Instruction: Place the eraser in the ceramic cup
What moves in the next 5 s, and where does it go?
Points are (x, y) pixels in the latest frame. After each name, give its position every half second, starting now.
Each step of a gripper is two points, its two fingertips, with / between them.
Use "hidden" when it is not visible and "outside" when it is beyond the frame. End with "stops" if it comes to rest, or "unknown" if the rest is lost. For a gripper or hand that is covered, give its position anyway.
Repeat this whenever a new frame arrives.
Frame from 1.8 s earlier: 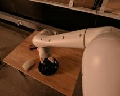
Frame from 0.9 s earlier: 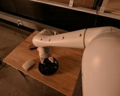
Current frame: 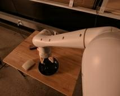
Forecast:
robot's right gripper: (42, 63)/(54, 62) (42, 63)/(54, 62) (41, 64)/(53, 62) (34, 68)/(46, 64) (26, 71)/(39, 68) (24, 67)/(38, 65) (24, 66)/(37, 65) (24, 66)/(37, 65) (24, 66)/(37, 65) (24, 66)/(37, 65) (20, 66)/(33, 64)

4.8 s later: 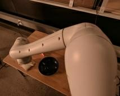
robot's right gripper: (21, 66)/(35, 65) (19, 66)/(32, 64) (19, 68)/(31, 63) (16, 68)/(28, 64) (20, 63)/(32, 61) (27, 60)/(37, 58) (27, 62)/(38, 60) (25, 63)/(36, 62) (25, 63)/(36, 61) (25, 64)/(36, 62) (26, 65)/(35, 63)

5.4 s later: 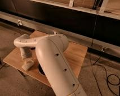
beige block eraser: (28, 65) (27, 64) (27, 62) (27, 58) (28, 54) (30, 48) (33, 43) (37, 39) (40, 36) (43, 34) (47, 33)
robot's right gripper: (29, 64)/(31, 64) (30, 63)/(31, 63) (30, 60)/(31, 60) (30, 57)/(31, 57) (32, 52)/(32, 51) (33, 46)/(34, 46) (36, 41)/(37, 40) (42, 36)/(42, 36) (44, 33)/(45, 33) (47, 32)/(47, 32) (50, 31)/(51, 31)

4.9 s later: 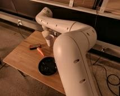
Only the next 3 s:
beige block eraser: (46, 33) (49, 34) (48, 35) (48, 36) hidden hidden hidden
robot's right gripper: (49, 31)/(50, 31) (52, 32)/(52, 31) (51, 32)/(51, 31) (51, 33)/(51, 33) (51, 34)/(52, 34) (51, 32)/(52, 32) (52, 32)/(52, 32)

